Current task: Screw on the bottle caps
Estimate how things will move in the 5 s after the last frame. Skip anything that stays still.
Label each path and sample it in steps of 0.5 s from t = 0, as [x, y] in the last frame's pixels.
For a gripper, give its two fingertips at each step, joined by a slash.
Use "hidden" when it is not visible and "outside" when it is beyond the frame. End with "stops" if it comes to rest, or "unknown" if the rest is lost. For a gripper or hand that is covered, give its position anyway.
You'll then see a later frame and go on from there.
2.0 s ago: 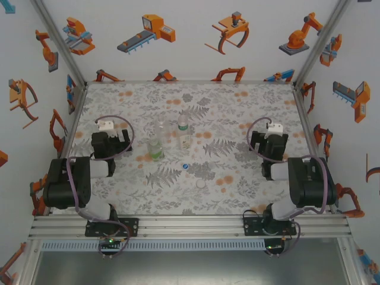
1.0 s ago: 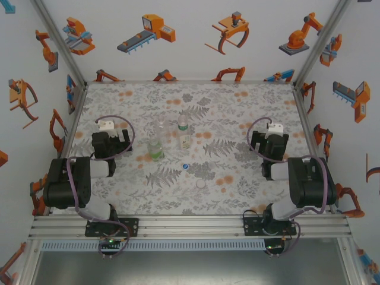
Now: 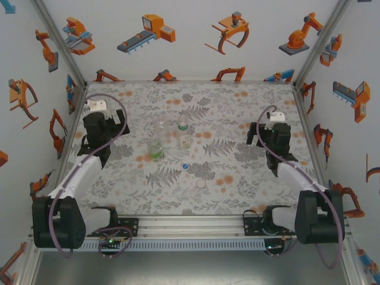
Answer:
clear bottle with dark green band: [184, 133] [184, 133] [184, 133] [184, 133] [184, 133] [184, 132] [190, 128] [197, 125] [203, 122] [199, 123] [195, 124]
robot's left gripper: [102, 117]/[123, 113] [109, 106]/[130, 104] [109, 114]/[130, 115] [108, 117]/[129, 117] [108, 117]/[130, 117] [109, 118]/[130, 118] [110, 118]/[131, 118] [123, 114]/[141, 120] [162, 115]/[171, 136] [180, 117]/[190, 141] [188, 116]/[196, 141]
robot's right gripper: [251, 125]/[269, 126] [216, 126]/[231, 117] [192, 130]/[200, 116] [179, 133]/[186, 117] [175, 133]/[179, 121] [174, 131]/[178, 121] [175, 131]/[179, 120] [182, 123]/[188, 111] [194, 119]/[200, 106] [187, 119]/[193, 108] [180, 122]/[188, 110]

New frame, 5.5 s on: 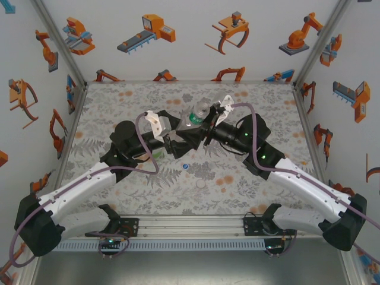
clear bottle with dark green band: [191, 125] [190, 125] [183, 120] [164, 112] [154, 116] [154, 118] stops
robot's left gripper: [191, 122]/[196, 139] [192, 123]/[197, 139] [185, 120]/[190, 135] [158, 108]/[166, 120] [153, 117]/[161, 130] stops
robot's right gripper: [181, 122]/[189, 109] [181, 122]/[190, 109] [191, 123]/[204, 106] [202, 117]/[217, 109] [194, 139]/[208, 136] [194, 156]/[208, 154] [195, 166]/[208, 164] [194, 169]/[207, 167] [194, 172]/[205, 170] [194, 174]/[204, 172] [193, 175]/[203, 173]

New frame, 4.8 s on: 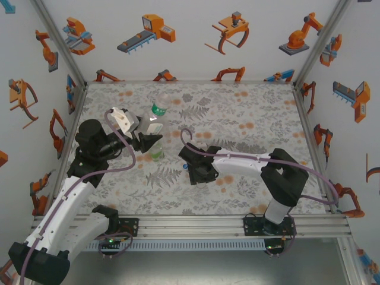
clear bottle with dark green band: [154, 119] [155, 119] [155, 120] [157, 121] [162, 126] [165, 136] [168, 148] [171, 155] [173, 156] [174, 157] [175, 160]
white bottle cap: [201, 183] [201, 183] [201, 183] hidden hidden [211, 145] [209, 148] [206, 151] [203, 152] [201, 153] [201, 157]
robot's left gripper: [153, 117]/[160, 130] [153, 118]/[160, 131] [154, 118]/[161, 131] [155, 119]/[162, 132] [163, 127]/[169, 141] [165, 132]/[170, 146] [172, 148]/[173, 164] [172, 149]/[173, 164] [173, 150]/[174, 166] [174, 152]/[174, 168] [175, 155]/[174, 171]
robot's right gripper: [193, 174]/[203, 172] [194, 175]/[203, 174] [194, 175]/[203, 174] [195, 174]/[204, 173] [201, 152]/[210, 150] [204, 139]/[211, 131] [202, 152]/[204, 139] [199, 155]/[200, 142] [196, 156]/[196, 143] [195, 158]/[195, 144] [195, 162]/[194, 149]

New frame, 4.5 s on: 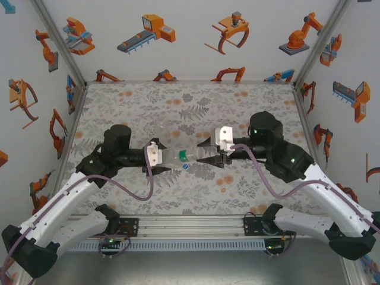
white bottle cap: [201, 153] [201, 157] [199, 159] [199, 157] [198, 156] [194, 151] [193, 147] [192, 146] [193, 146] [196, 150] [197, 156]
robot's left gripper: [174, 152]/[174, 168] [175, 155]/[174, 171] [175, 158]/[174, 173] [174, 157]/[173, 172] [173, 153]/[173, 168] [169, 150]/[171, 165] [167, 148]/[169, 163] [169, 147]/[171, 162] [171, 146]/[172, 161] [172, 150]/[173, 165] [175, 156]/[174, 171]
robot's right gripper: [195, 158]/[195, 144] [195, 162]/[194, 149] [194, 166]/[192, 153] [193, 166]/[191, 152] [190, 158]/[191, 146] [190, 146]/[194, 138] [194, 134]/[199, 135] [189, 134]/[196, 135] [197, 136]/[206, 131] [203, 155]/[207, 139] [198, 166]/[198, 145]

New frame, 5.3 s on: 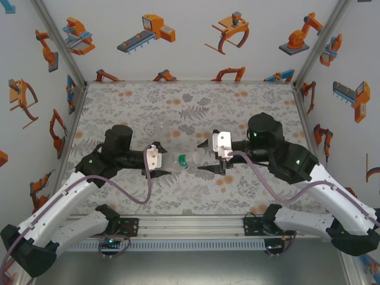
clear bottle with dark green band: [174, 161] [174, 162] [174, 162] [172, 160] [170, 154] [170, 150] [171, 154] [173, 157] [173, 160] stops
white bottle cap: [197, 158] [197, 159] [197, 159] [195, 157] [192, 149] [190, 144] [192, 148] [194, 153] [196, 157] stops
robot's left gripper: [175, 157]/[174, 172] [175, 157]/[174, 173] [175, 157]/[174, 172] [173, 156]/[173, 171] [169, 148]/[171, 162] [168, 146]/[170, 160] [170, 146]/[172, 160] [173, 151]/[174, 165] [176, 157]/[175, 172] stops
robot's right gripper: [195, 165]/[194, 147] [193, 166]/[192, 148] [192, 165]/[192, 150] [190, 160]/[191, 147] [189, 140]/[195, 135] [190, 132]/[196, 132] [190, 131]/[201, 130] [194, 153]/[200, 132] [191, 167]/[190, 144] [191, 166]/[189, 147] [190, 164]/[189, 151]

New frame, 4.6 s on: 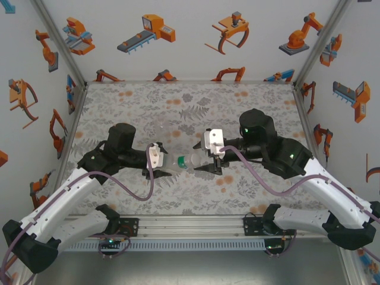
clear bottle with dark green band: [173, 162] [172, 160] [171, 158] [170, 155] [170, 153] [170, 156] [170, 161] [171, 163] [171, 163] [168, 155] [167, 150]
white bottle cap: [196, 160] [194, 157] [191, 153] [190, 150] [190, 148] [190, 152] [191, 159] [191, 161] [191, 162] [186, 150] [184, 142]
robot's left gripper: [176, 159]/[175, 173] [176, 159]/[174, 173] [172, 155]/[172, 170] [169, 149]/[171, 163] [170, 148]/[171, 162] [172, 150]/[173, 164] [175, 158]/[174, 173] [175, 159]/[174, 173] [176, 160]/[174, 174] [171, 152]/[171, 166] [169, 144]/[172, 157]
robot's right gripper: [190, 166]/[189, 148] [190, 164]/[189, 151] [186, 156]/[187, 144] [185, 133]/[190, 129] [187, 127]/[191, 126] [191, 141]/[198, 128] [192, 166]/[190, 143] [188, 170]/[184, 151] [187, 169]/[184, 156] [184, 155]/[186, 143] [182, 140]/[187, 135]

